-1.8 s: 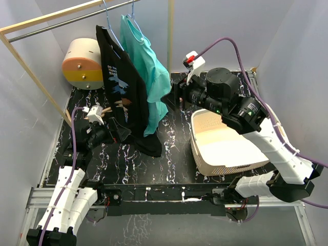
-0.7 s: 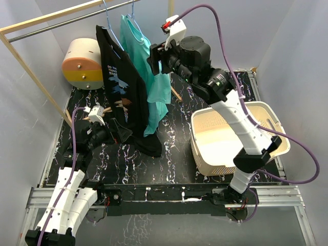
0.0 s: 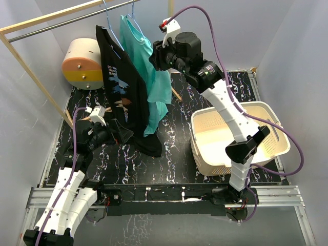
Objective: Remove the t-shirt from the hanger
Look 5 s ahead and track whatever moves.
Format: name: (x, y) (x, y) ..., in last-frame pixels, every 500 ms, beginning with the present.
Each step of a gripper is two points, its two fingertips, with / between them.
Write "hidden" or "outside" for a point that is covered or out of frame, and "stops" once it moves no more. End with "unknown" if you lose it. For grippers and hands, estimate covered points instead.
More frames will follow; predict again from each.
turquoise t-shirt: (149, 75) (149, 72) (151, 70) (161, 70) (182, 90) (188, 123) (179, 142) (169, 146) (165, 146) (162, 147) (159, 148)
light blue hanger: (138, 33) (139, 33) (142, 30) (154, 27) (172, 48) (173, 90) (162, 110) (152, 112) (146, 111) (145, 112) (144, 113)
robot's left gripper: (119, 132)/(133, 132) (120, 132)/(131, 132) (120, 132)/(131, 131) (118, 131)/(131, 131) (116, 123)/(130, 126) (116, 90)/(126, 109) (128, 94)/(130, 114) (133, 87)/(132, 106) (136, 88)/(135, 93) (136, 93)/(135, 94) (136, 95)/(135, 96)
robot's right gripper: (150, 59)/(155, 56) (155, 55)/(156, 55) (159, 41)/(160, 40) (169, 39)/(170, 39) (202, 65)/(203, 65) (211, 111)/(212, 111) (209, 123)/(209, 122) (192, 116)/(192, 115) (187, 115)/(187, 114) (184, 114)/(184, 113) (187, 130)/(191, 122)

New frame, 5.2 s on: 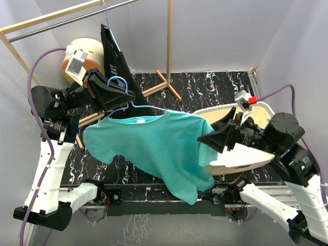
turquoise t-shirt: (156, 149) (160, 148) (169, 148) (164, 159) (158, 168) (157, 172) stops
light blue hanger: (143, 114) (146, 115) (150, 111) (150, 112) (149, 119) (148, 129) (148, 132) (148, 132) (150, 126) (153, 121) (173, 104)
robot's left gripper: (135, 94)/(135, 96) (134, 97)/(133, 98) (132, 97)/(132, 99) (131, 95)/(131, 96) (136, 98)/(136, 99) (138, 113)/(138, 114) (138, 114)/(138, 115) (138, 114)/(138, 115) (140, 108)/(140, 109) (141, 102)/(141, 106) (124, 97)/(134, 110)
robot's right gripper: (196, 136)/(200, 129) (217, 124)/(218, 123) (240, 124)/(241, 125) (208, 137)/(209, 136) (193, 141)/(196, 133) (187, 125)/(189, 114) (171, 120)/(174, 113) (173, 122)/(175, 114) (172, 123)/(174, 115) (175, 118)/(175, 117) (195, 110)/(195, 109)

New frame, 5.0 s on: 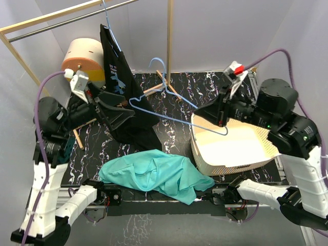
turquoise t-shirt: (156, 174) (156, 174) (156, 174) (156, 174) (156, 174) (156, 174) (156, 174) (156, 174) (156, 174) (153, 173) (158, 166)
light blue hanger: (173, 104) (202, 64) (172, 50) (153, 41) (150, 27) (142, 32) (145, 30) (142, 31) (144, 31) (145, 30) (142, 31)
robot's left gripper: (125, 97)/(134, 110) (103, 118)/(120, 123) (101, 130)/(118, 130) (100, 130)/(117, 130) (100, 130)/(117, 130) (99, 131)/(117, 130) stops
robot's right gripper: (194, 111)/(195, 110) (224, 88)/(225, 87) (187, 58)/(189, 58) (162, 51)/(163, 51) (159, 37)/(161, 37) (148, 42)/(152, 42) (158, 73)/(172, 67) (151, 174)/(159, 160) (147, 180)/(157, 164) (144, 174)/(152, 164) (151, 157)/(152, 156)

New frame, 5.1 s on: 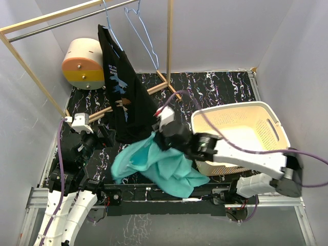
turquoise t-shirt: (159, 164) (202, 122) (245, 103) (218, 141) (218, 144) stops
black printed t-shirt: (129, 96) (130, 95) (130, 94) (129, 95) (129, 95) (129, 95) (129, 95) (129, 95) (130, 93) (131, 88) (134, 89)
light blue hanger: (114, 41) (114, 41) (114, 41) (114, 41) (114, 41) (114, 41) (114, 41) (114, 41) (114, 38) (115, 32) (118, 33)
robot's right gripper: (154, 139)/(155, 138) (215, 64)/(217, 65) (276, 69)/(277, 70) (218, 120)/(219, 120) (217, 126)/(236, 128) (167, 106)/(168, 105) (135, 78)/(148, 71) (124, 67)/(136, 60) (133, 60)/(134, 59) (134, 47)/(135, 46) (137, 42)/(138, 42)

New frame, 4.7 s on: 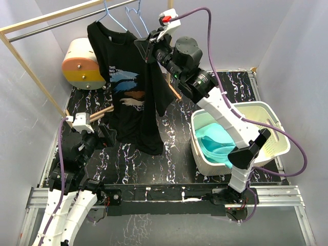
black printed t-shirt: (132, 86) (136, 91) (135, 94) (129, 90) (125, 87) (125, 85) (123, 80) (129, 82) (151, 100) (161, 129) (162, 136)
light blue hanger: (116, 29) (120, 37) (115, 43) (112, 43) (109, 41) (110, 39) (111, 29) (119, 33) (142, 54) (149, 95) (153, 106)
robot's left gripper: (98, 131)/(115, 130) (97, 131)/(115, 130) (97, 131)/(115, 130) (98, 132)/(115, 130) (98, 132)/(116, 130) (98, 132)/(116, 130) (98, 132)/(116, 130) (97, 132)/(116, 130) (95, 116)/(115, 118) (117, 84)/(129, 101) (131, 85)/(133, 106)
robot's right gripper: (136, 41)/(137, 40) (139, 40)/(141, 39) (135, 52)/(137, 51) (130, 71)/(137, 68) (129, 67)/(130, 66) (128, 60)/(129, 59) (129, 47)/(130, 46) (139, 49)/(140, 49) (174, 75)/(175, 74) (186, 107)/(186, 105) (191, 118)/(191, 117)

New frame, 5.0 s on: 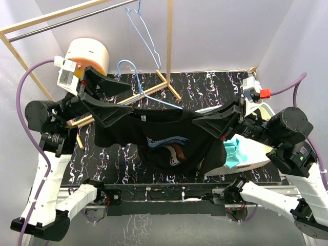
black printed t-shirt: (162, 136) (157, 140) (149, 145) (152, 149) (155, 152) (147, 157) (137, 163) (131, 165) (129, 165) (135, 154) (149, 158)
light blue hanger: (153, 106) (145, 113) (138, 123) (136, 131) (133, 137) (130, 139) (132, 133) (135, 137) (137, 137) (144, 121) (154, 120)
robot's left gripper: (131, 85)/(133, 106) (139, 85)/(136, 97) (135, 102)/(135, 103) (134, 108)/(134, 109) (129, 121)/(129, 122) (124, 119)/(124, 120) (127, 111)/(128, 113) (133, 119)/(133, 120) (135, 116)/(136, 117) (133, 106)/(138, 116) (108, 109)/(123, 113)
robot's right gripper: (191, 118)/(191, 117) (181, 119)/(181, 118) (182, 130)/(185, 122) (197, 137)/(198, 136) (238, 122)/(239, 121) (191, 135)/(192, 134) (185, 137)/(188, 129) (168, 134)/(170, 121) (163, 139)/(163, 130) (167, 132)/(168, 131) (174, 130)/(175, 130)

